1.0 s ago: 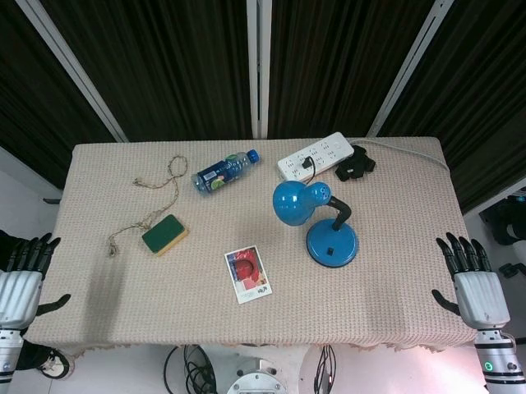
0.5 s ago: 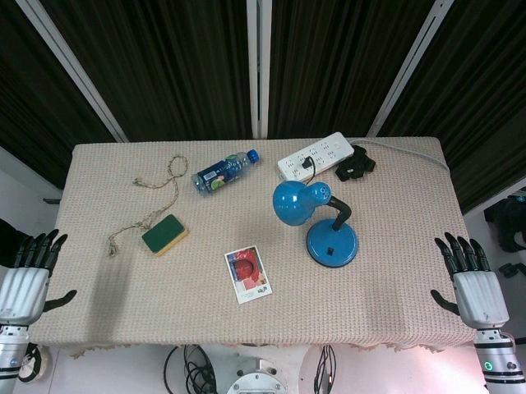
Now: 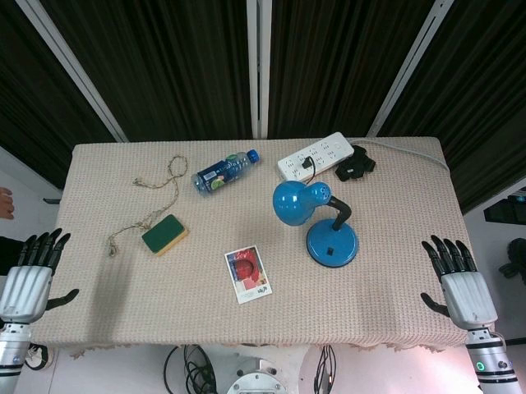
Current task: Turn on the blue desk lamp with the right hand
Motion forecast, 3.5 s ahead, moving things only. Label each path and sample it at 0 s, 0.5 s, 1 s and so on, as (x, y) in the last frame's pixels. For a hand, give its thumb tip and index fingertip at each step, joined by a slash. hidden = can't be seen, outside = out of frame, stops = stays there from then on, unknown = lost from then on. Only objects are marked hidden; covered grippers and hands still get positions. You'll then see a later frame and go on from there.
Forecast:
right robot hand: (422, 294)/(423, 242) (385, 301)/(376, 253) (361, 286)/(348, 253) (348, 282)/(334, 251) (344, 281)/(330, 251) (344, 284)/(330, 251) (350, 276)/(338, 244) (419, 273)/(434, 223)

